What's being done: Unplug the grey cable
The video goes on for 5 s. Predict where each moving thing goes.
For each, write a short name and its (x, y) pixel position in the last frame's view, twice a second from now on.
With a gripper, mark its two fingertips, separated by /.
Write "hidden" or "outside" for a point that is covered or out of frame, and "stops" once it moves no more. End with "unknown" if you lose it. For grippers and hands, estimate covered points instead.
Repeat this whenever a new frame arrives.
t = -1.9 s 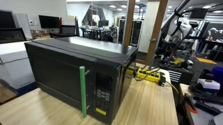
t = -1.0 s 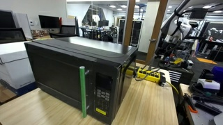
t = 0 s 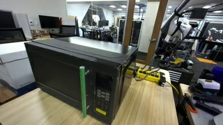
robot gripper: (154, 58)/(158, 60) (159, 58)/(166, 60) (164, 60)/(173, 61) (171, 64)/(180, 65) (178, 68)/(187, 69) (181, 72)/(190, 73) (181, 73)/(190, 74) (181, 73)/(190, 74) (177, 71)/(186, 72) (168, 68)/(176, 69) (160, 66)/(167, 67)

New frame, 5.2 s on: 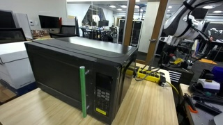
yellow power strip: (149, 75) (149, 75) (149, 75) (149, 75) (149, 75) (151, 76) (153, 75) (154, 72) (153, 74) (153, 72) (153, 70)
robot gripper: (158, 66)/(164, 67) (150, 66)/(155, 67) (147, 68)/(151, 69) (147, 68)/(150, 69) (148, 68)/(150, 69) (151, 68)/(153, 69) (153, 67)/(155, 67) (153, 64)/(155, 64) (152, 65)/(154, 66) (152, 64)/(155, 64) (153, 62)/(155, 63)

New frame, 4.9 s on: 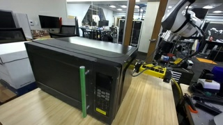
grey cable: (145, 68) (145, 67) (146, 60) (145, 68) (145, 70) (145, 63) (145, 62) (146, 61) (146, 61) (146, 68) (145, 72)
yellow power strip: (153, 71) (152, 70) (154, 63) (156, 70) (153, 73) (153, 67) (153, 67) (154, 66) (155, 66) (154, 71) (153, 76)
robot gripper: (153, 62)/(155, 63) (152, 61)/(154, 62) (154, 54)/(157, 54) (155, 61)/(158, 62) (153, 64)/(155, 65) (154, 58)/(157, 59) (154, 57)/(157, 58) (155, 57)/(158, 57) (155, 56)/(158, 57) (154, 62)/(157, 63) (152, 67)/(155, 68)

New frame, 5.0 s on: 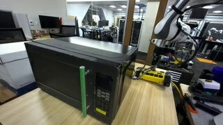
grey cable: (145, 72) (145, 70) (145, 60) (145, 67) (146, 72) (145, 70) (145, 66) (146, 67) (147, 69) (146, 70) (145, 71)
yellow power strip: (153, 76) (152, 74) (152, 63) (153, 72) (153, 79) (153, 77) (154, 71) (155, 72) (155, 73) (153, 76) (151, 78)
robot gripper: (152, 67)/(155, 68) (151, 65)/(154, 66) (153, 52)/(156, 53) (153, 62)/(156, 63) (153, 69)/(156, 70) (153, 67)/(156, 68) (156, 61)/(159, 61) (156, 62)/(159, 63) (156, 63)/(159, 64) (152, 65)/(155, 66) (150, 66)/(153, 67)

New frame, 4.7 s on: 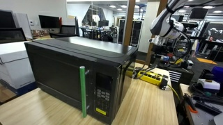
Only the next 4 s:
grey cable: (145, 71) (145, 72) (146, 72) (145, 74) (144, 77) (144, 78) stops
robot gripper: (150, 66)/(153, 67) (151, 65)/(153, 66) (151, 65)/(154, 65) (153, 66)/(156, 67) (157, 68)/(160, 69) (161, 64)/(166, 65) (163, 57)/(171, 58) (157, 57)/(167, 58) (152, 58)/(162, 58)

